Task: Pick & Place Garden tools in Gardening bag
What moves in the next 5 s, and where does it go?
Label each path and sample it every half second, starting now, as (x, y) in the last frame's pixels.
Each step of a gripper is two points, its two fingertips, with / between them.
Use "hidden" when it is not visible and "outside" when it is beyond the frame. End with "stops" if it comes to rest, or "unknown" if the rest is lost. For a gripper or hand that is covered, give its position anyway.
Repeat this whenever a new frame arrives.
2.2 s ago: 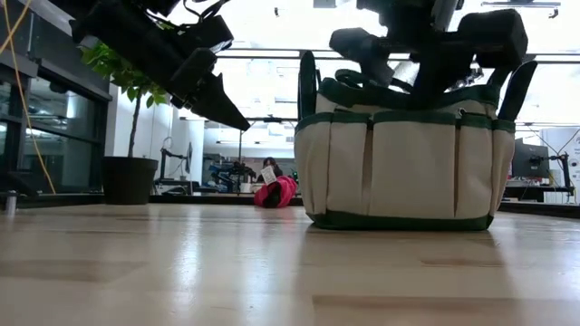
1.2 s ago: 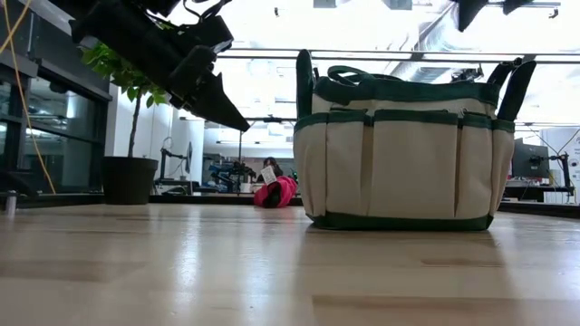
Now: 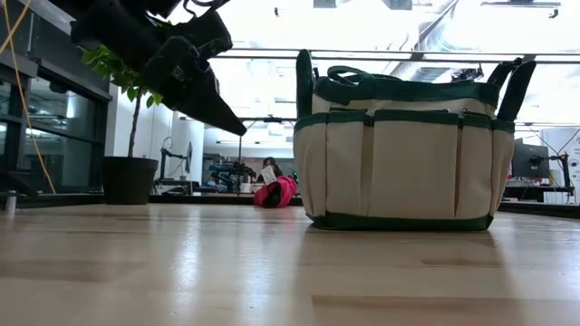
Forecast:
wooden-handled hand rake: hidden hidden hidden hidden hidden hidden (548, 95) (497, 34) (399, 34) (343, 5) (314, 0)
robot's left gripper: (245, 132)/(245, 132) (245, 132)/(245, 132) (246, 130)/(246, 130) (246, 130)/(246, 130) (246, 130)/(246, 130) (262, 107)/(262, 106) (285, 55)/(285, 55) outside outside outside (342, 5)/outside
robot's right gripper: outside outside outside outside outside outside outside (571, 48)/(554, 49) (436, 45)/(429, 40) (373, 12)/(368, 5) outside

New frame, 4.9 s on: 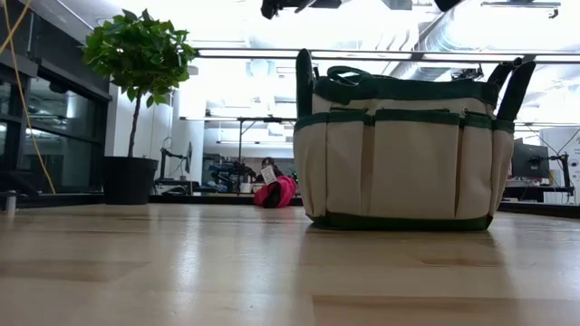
wooden-handled hand rake: (314, 0) hidden (297, 2) (295, 3) (285, 3) (306, 0) (314, 0) (309, 0) (317, 0) stops
robot's left gripper: (340, 6)/outside (343, 5)/outside outside outside (331, 5)/outside outside outside outside outside outside outside

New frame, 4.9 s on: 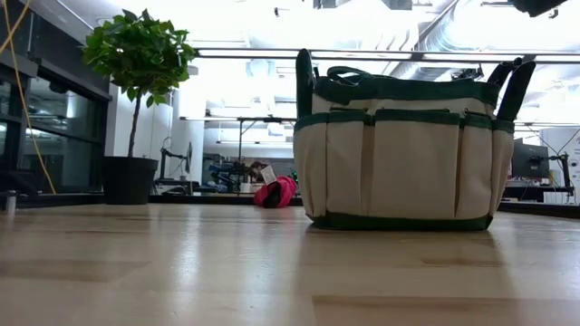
wooden-handled hand rake: (316, 0) (314, 0) (313, 0) (312, 0) (322, 0) (385, 0) (441, 3) (433, 38) (437, 33) (431, 37) (435, 52)
robot's left gripper: outside outside outside outside outside outside (339, 17)/outside stops

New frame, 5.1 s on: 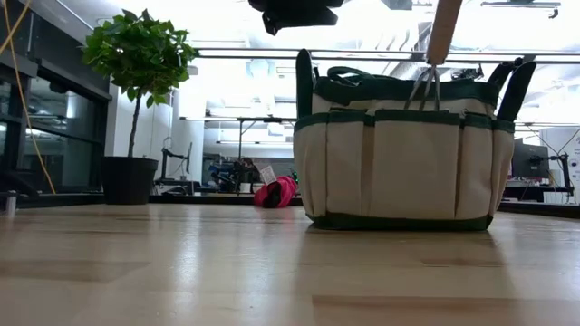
wooden-handled hand rake: (437, 55) (414, 91) (412, 102) (412, 115) (412, 116) (412, 108) stops
robot's left gripper: (338, 20)/(343, 2) (338, 20)/(343, 3) (338, 20)/(343, 3) (337, 22)/(342, 4) (336, 23)/(341, 6) (336, 24)/(341, 6) (331, 26)/(338, 11) (296, 59)/(309, 53) (267, 122)/(281, 119) (263, 163)/(278, 157) (260, 178)/(282, 174)
robot's right gripper: outside (396, 2)/(391, 5) (388, 47)/(384, 49) (380, 70)/(379, 73) (380, 68)/(378, 73) (382, 58)/(377, 71) outside/(391, 21) outside outside outside outside/(430, 5)

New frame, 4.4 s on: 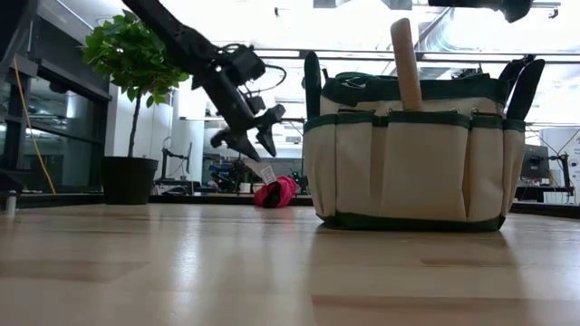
pink gardening gloves: (275, 192) (275, 192) (275, 193) (275, 178) (275, 159) (275, 139) (285, 86) (300, 38) (315, 11) (322, 9) (338, 14)
robot's left gripper: (259, 159)/(274, 155) (260, 175)/(282, 171) (261, 192)/(284, 187) (264, 199)/(275, 198) (264, 198)/(265, 198) (269, 144)/(269, 143) (278, 85)/(278, 84) (303, 34)/(303, 33) (317, 8)/(317, 6) (324, 5)/(324, 4) outside
robot's right gripper: outside outside/(430, 5) outside/(429, 5) outside/(429, 5) outside/(430, 10) outside/(430, 10) outside/(459, 2) (501, 34)/(488, 55) (499, 16)/(477, 48) (473, 51)/(457, 74) (478, 88)/(465, 104)

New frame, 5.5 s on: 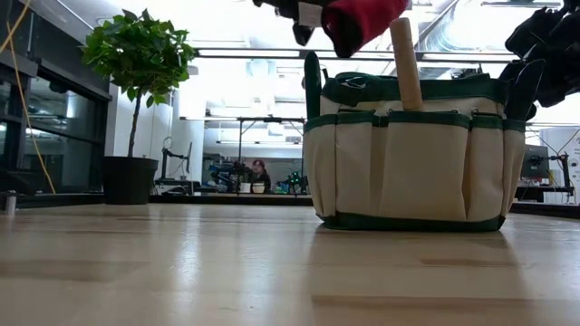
pink gardening gloves: (361, 22) (380, 45) (390, 62) (387, 69) (385, 79) hidden hidden hidden hidden hidden hidden
robot's left gripper: (361, 11)/(361, 10) (381, 43)/(381, 42) (378, 75)/(378, 74) (369, 94)/(369, 93) (366, 97)/(366, 95) (377, 90)/(378, 76) (359, 56)/(363, 42) (300, 49)/(297, 37) (210, 72)/(205, 59) (165, 70)/(154, 56) (152, 87)/(139, 75)

